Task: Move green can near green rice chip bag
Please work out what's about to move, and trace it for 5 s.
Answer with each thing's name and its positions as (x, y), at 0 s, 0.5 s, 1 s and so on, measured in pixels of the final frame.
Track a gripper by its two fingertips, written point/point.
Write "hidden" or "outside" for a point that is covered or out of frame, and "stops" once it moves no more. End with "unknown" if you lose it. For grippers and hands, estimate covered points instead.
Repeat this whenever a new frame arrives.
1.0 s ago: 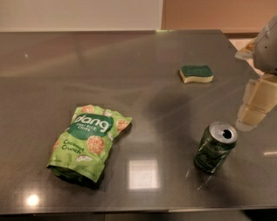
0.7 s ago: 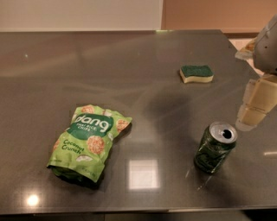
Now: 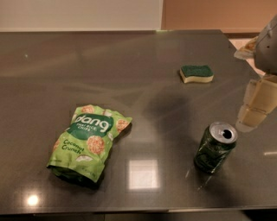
green soda can: (215, 148) (215, 148) (215, 148) (215, 148) (215, 148) (213, 147) (210, 142) (188, 132) (164, 129) (146, 133) (135, 135)
robot gripper: (235, 55)/(242, 129) (232, 63)/(244, 140) (224, 76)/(242, 155) (216, 93)/(235, 165) (208, 110)/(229, 176) (206, 123)/(215, 158) (203, 120)/(211, 151) (181, 110)/(188, 140) (156, 106)/(163, 136) (137, 111)/(144, 140) (126, 114)/(133, 142)

